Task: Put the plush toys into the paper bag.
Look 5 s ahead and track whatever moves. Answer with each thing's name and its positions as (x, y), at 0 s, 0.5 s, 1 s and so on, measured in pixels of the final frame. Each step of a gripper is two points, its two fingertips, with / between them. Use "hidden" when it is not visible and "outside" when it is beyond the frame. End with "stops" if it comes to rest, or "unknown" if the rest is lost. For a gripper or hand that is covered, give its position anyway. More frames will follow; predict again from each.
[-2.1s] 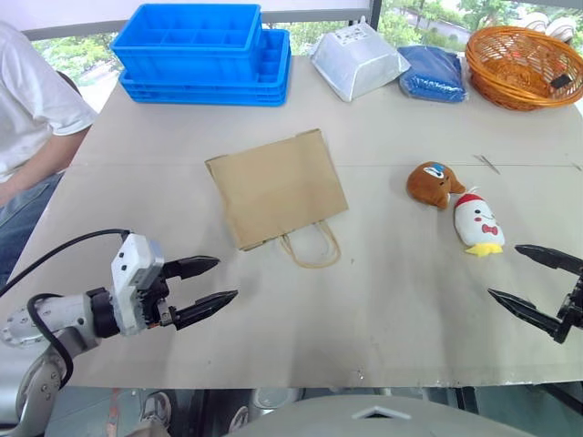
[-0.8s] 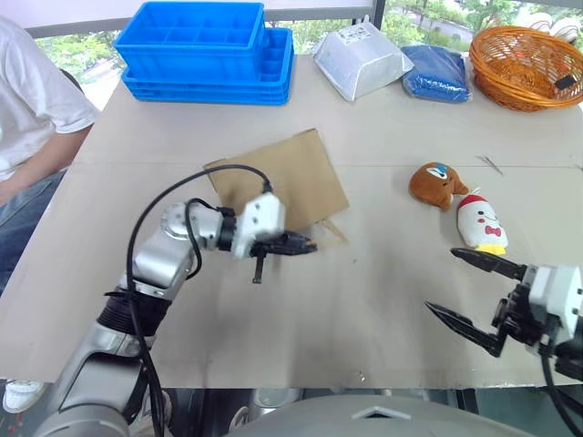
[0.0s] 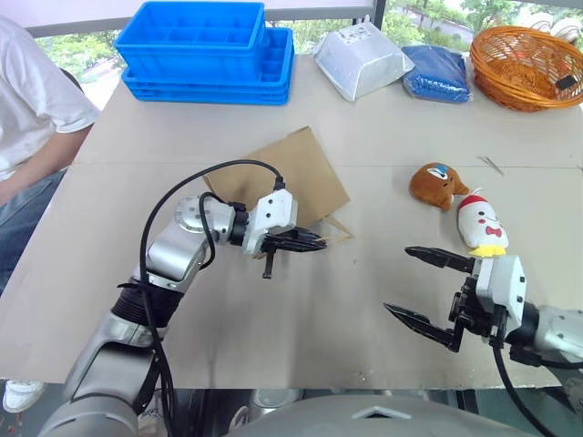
brown paper bag: (277, 189) (277, 189) (281, 196) (278, 198) (270, 201) (261, 194) (278, 185) (287, 186) (289, 185) (287, 184) (284, 185)
brown plush toy: (435, 184) (435, 184) (435, 184) (432, 183) (428, 183) (424, 181) (430, 183) (430, 183) (427, 181) (431, 137) (396, 136)
left gripper: (322, 238)/(327, 246) (322, 239)/(321, 261) (331, 212)/(332, 216) (337, 183)/(338, 186) (334, 159)/(336, 161) (294, 91)/(297, 95) (309, 118)/(311, 122) (312, 129)/(314, 133) (323, 126)/(325, 130) (318, 124)/(320, 127) (314, 125)/(316, 128)
right gripper: (404, 249)/(383, 304) (406, 254)/(384, 308) (395, 234)/(372, 289) (337, 224)/(324, 255) (285, 227)/(282, 236) (271, 235)/(270, 249) (333, 207)/(331, 213) (406, 178)/(375, 217) (421, 172)/(408, 191) (435, 121)/(427, 139) (412, 105)/(405, 133)

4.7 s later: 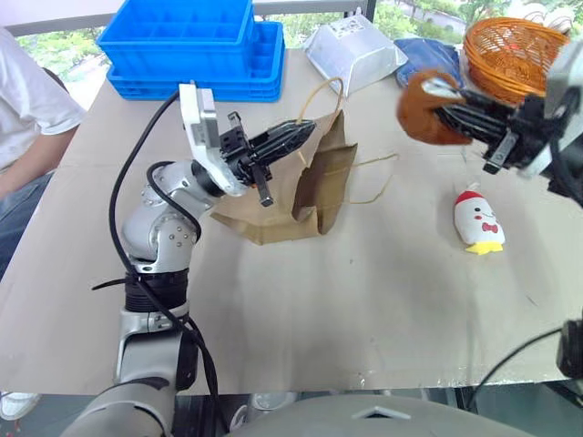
brown paper bag: (286, 184) (283, 186) (280, 188) (283, 192) (282, 193) (282, 195) (280, 194) (278, 194) (277, 194) (275, 193) (302, 170)
brown plush toy: (434, 109) (371, 154) (308, 199) (309, 205) (309, 207) (307, 209) hidden hidden hidden hidden (322, 180)
white plush toy with red cap: (479, 223) (481, 224) (484, 224) (481, 220) (435, 192) (353, 185) (310, 193) (318, 202) (321, 203) (319, 201) (321, 171)
left gripper: (314, 122)/(316, 126) (314, 127)/(316, 130) (314, 132)/(316, 135) (319, 131)/(321, 135) (319, 130)/(321, 133) (319, 127)/(320, 131) (318, 133)/(320, 137) (316, 134)/(318, 138) (315, 135)/(317, 139) (314, 132)/(315, 136) (293, 83)/(296, 86)
right gripper: (441, 87)/(434, 111) (394, 116)/(386, 147) (346, 145)/(339, 184) (449, 192)/(432, 216) (444, 195)/(433, 209) (357, 180)/(355, 191) (313, 182)/(312, 196) (362, 204)/(351, 221) (372, 219)/(364, 228) (365, 212)/(363, 215) (394, 121)/(392, 125)

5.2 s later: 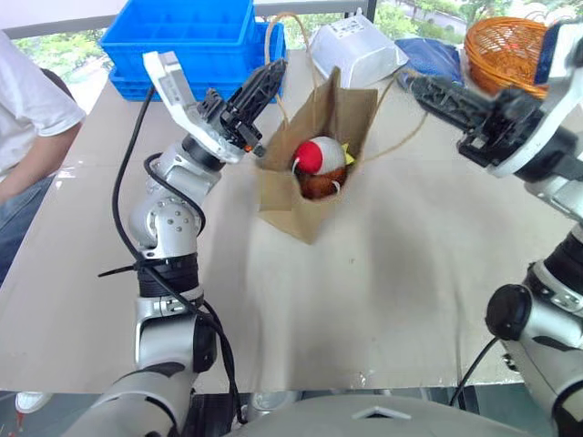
brown paper bag: (315, 158) (351, 200) (366, 217) (370, 218) (375, 219) (375, 220) (375, 221) (371, 214) (374, 212) (372, 210) (367, 200)
brown plush toy: (322, 180) hidden (343, 244) (347, 246) (352, 248) (351, 248) (351, 248) hidden hidden hidden hidden
white plush toy with red cap: (322, 156) (351, 193) (375, 215) (379, 216) (384, 218) (381, 217) (380, 217) hidden hidden hidden hidden
left gripper: (283, 59)/(287, 63) (312, 111)/(314, 114) (275, 143)/(278, 166) (284, 166)/(282, 193) (293, 190)/(287, 220) (303, 204)/(295, 238) (319, 212)/(307, 252) (322, 209)/(326, 254) (337, 200)/(353, 237) (340, 205)/(349, 222) (336, 198)/(340, 205)
right gripper: (410, 78)/(408, 84) (373, 106)/(370, 112) (430, 182)/(414, 220) (449, 202)/(436, 235) (467, 222)/(459, 249) (456, 240)/(450, 261) (370, 269)/(370, 278) (336, 242)/(334, 250) (331, 241)/(330, 248) (364, 245)/(363, 252) (394, 242)/(389, 253)

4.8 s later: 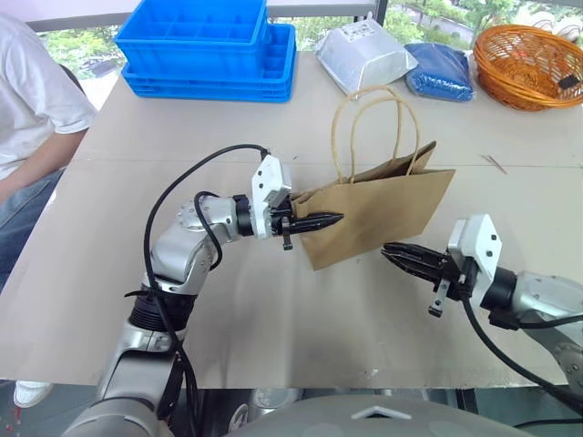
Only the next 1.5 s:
brown paper bag: (371, 208) (361, 188) (352, 178) (346, 177)
left gripper: (340, 208)/(343, 216) (331, 182)/(334, 188) (314, 166)/(319, 188) (256, 192)/(269, 222)
right gripper: (383, 245)/(381, 251) (410, 238)/(400, 255) (443, 228)/(418, 265) (519, 233)/(482, 280)

